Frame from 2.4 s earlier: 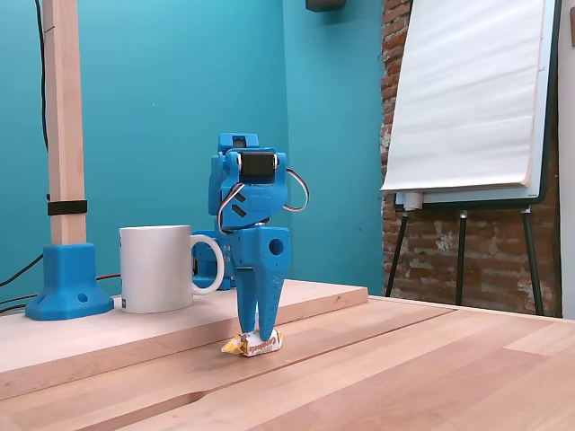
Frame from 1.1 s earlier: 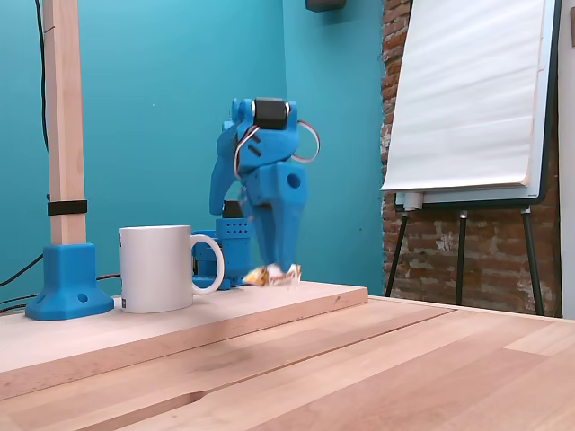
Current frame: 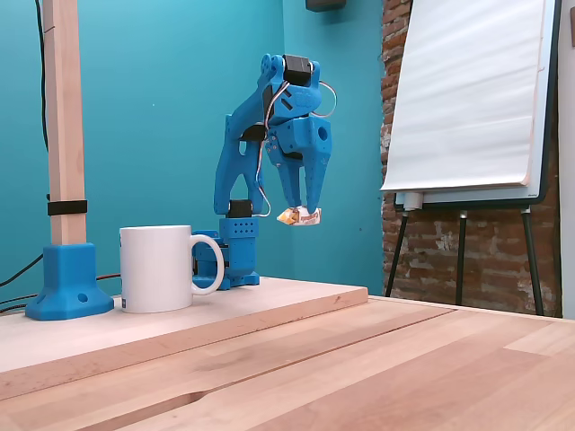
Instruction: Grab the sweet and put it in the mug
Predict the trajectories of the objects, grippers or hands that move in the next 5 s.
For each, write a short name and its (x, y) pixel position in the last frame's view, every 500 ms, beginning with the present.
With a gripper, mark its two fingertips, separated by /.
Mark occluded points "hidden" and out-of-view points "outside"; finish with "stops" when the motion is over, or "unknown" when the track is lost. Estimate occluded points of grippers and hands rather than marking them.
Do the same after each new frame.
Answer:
wrapped white and yellow sweet: (299, 216) (271, 210) (220, 198) (198, 199) (179, 212) (175, 217) (174, 220) (172, 219) (169, 215) (169, 219) hidden
blue robot gripper: (312, 214)/(296, 211) (283, 206)/(269, 205) (226, 195)/(220, 195) (200, 195)/(201, 196) (178, 210)/(184, 210) (172, 216)/(179, 215) (170, 219)/(178, 218) (167, 218)/(176, 217) (164, 214)/(173, 214) (164, 217)/(173, 216) (164, 215)/(177, 219)

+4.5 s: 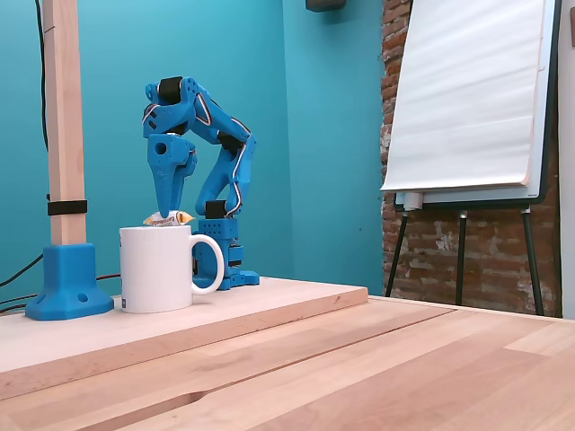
blue robot gripper: (164, 217)/(173, 216) (164, 215)/(177, 219) (164, 216)/(172, 218) (179, 197)/(181, 197) (250, 187)/(248, 187) (284, 201)/(280, 201) (272, 232)/(269, 231) (273, 234)/(269, 233) (275, 236)/(271, 235) (287, 294)/(282, 293) (289, 294)/(285, 294)

